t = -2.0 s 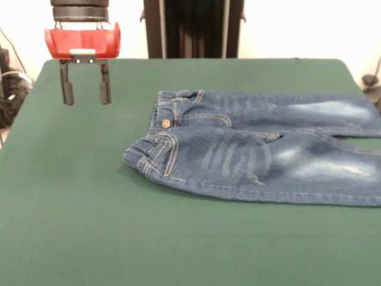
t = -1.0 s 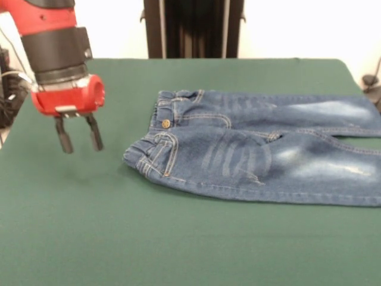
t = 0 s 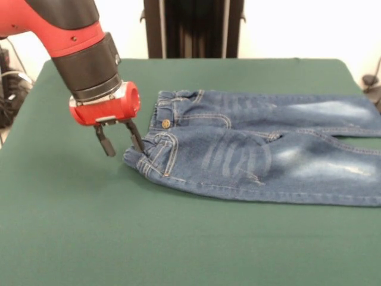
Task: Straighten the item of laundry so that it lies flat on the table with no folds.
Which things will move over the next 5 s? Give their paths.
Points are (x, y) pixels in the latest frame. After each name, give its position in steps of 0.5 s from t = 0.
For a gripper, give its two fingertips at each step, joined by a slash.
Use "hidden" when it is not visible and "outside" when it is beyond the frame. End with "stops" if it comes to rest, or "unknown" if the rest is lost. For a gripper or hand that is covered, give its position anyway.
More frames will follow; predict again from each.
gripper: (141, 150)/(120, 153) (142, 150)/(121, 154) (148, 151)/(128, 154) (149, 151)/(129, 155) (157, 153)/(137, 157) (165, 152)/(145, 156) (172, 147)/(153, 153) (189, 146)/(171, 153) (203, 146)/(186, 155) (185, 154)/(185, 154) (187, 157)/(187, 157)

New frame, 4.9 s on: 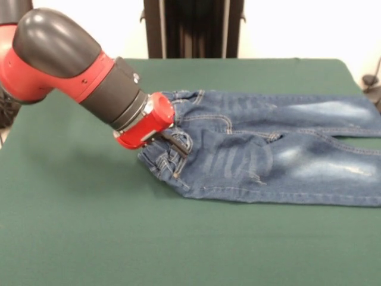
blue denim jeans: (277, 149) (276, 149) (273, 150) (271, 150) (265, 151) (255, 153) (252, 153) (243, 155) (218, 161) (186, 168) (149, 173)
gripper: (186, 156)/(186, 156) (183, 161)/(183, 161) (163, 169)/(163, 169) (156, 173)/(156, 173) (142, 173)/(142, 173) (123, 172)/(123, 172) (121, 172)/(121, 172) (114, 174)/(114, 174) (75, 180)/(74, 180) (17, 183)/(16, 183) outside

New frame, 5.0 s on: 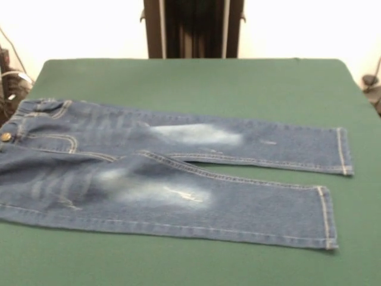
blue denim jeans: (149, 173) (140, 175) (133, 175) (132, 174) stops
gripper: outside outside outside outside outside outside outside (7, 123)/outside (4, 113)/outside outside outside

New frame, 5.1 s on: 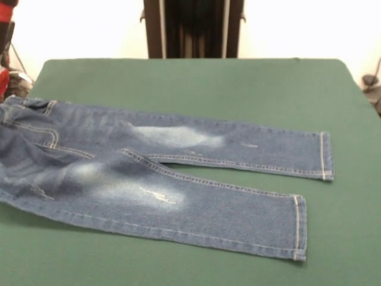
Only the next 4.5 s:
gripper: outside outside outside outside (8, 149)/(7, 149) outside outside (0, 121)/outside (25, 111)/outside (35, 106)/(8, 96)

